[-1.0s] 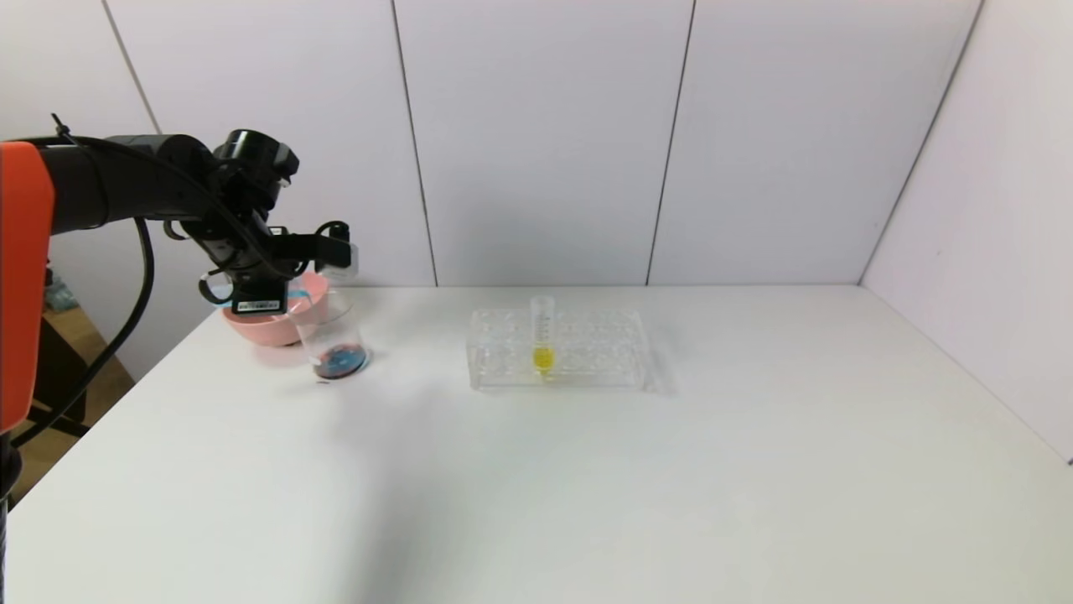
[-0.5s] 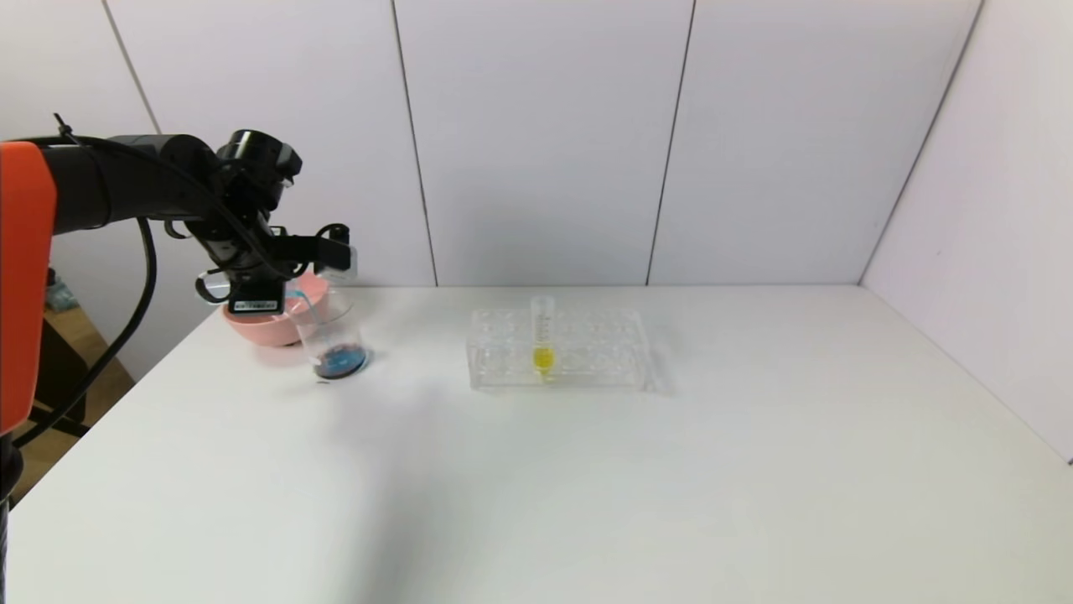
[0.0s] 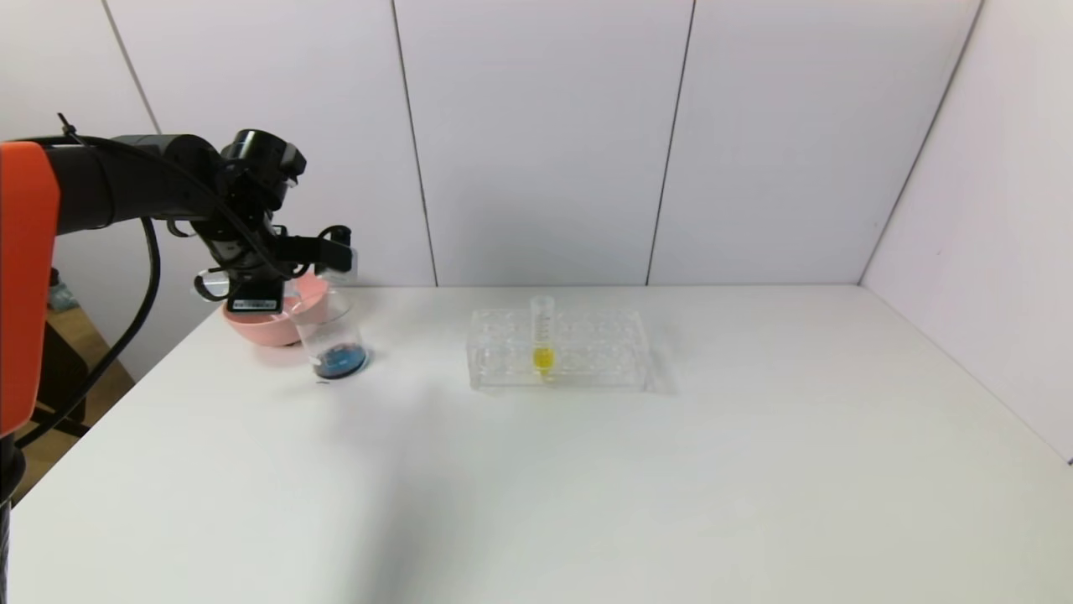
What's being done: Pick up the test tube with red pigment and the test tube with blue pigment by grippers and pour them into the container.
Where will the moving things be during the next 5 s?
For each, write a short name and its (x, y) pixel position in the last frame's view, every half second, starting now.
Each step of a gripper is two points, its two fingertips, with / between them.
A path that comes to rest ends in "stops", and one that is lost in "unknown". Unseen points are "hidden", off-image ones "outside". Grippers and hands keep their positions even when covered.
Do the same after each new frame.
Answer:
test tube with blue pigment: (255, 287) (254, 287) (250, 290) (250, 288) (254, 252) (259, 216) (260, 204) (258, 229) (259, 256) (266, 278) (274, 293)
robot's left gripper: (273, 283)/(272, 298) (272, 283)/(270, 298) (275, 285)/(274, 300) (277, 284)/(276, 299) (286, 258)/(293, 273) (293, 213)/(309, 221) (261, 157)/(279, 161) (254, 208)/(271, 210) (253, 233)/(269, 234) (272, 249)/(287, 250) (276, 255)/(298, 255)

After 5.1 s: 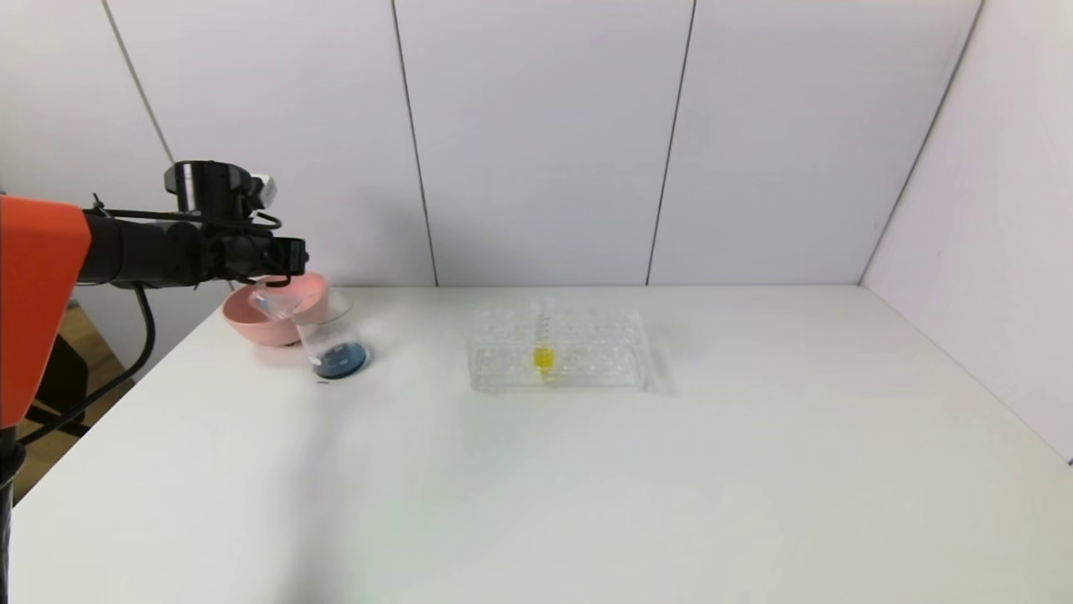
robot's left gripper: (272, 254)/(304, 255) (254, 244)/(320, 247) (240, 220)/(313, 225) (233, 161)/(316, 172) (175, 135)/(270, 152) (78, 157)/(177, 185) outside outside outside outside outside

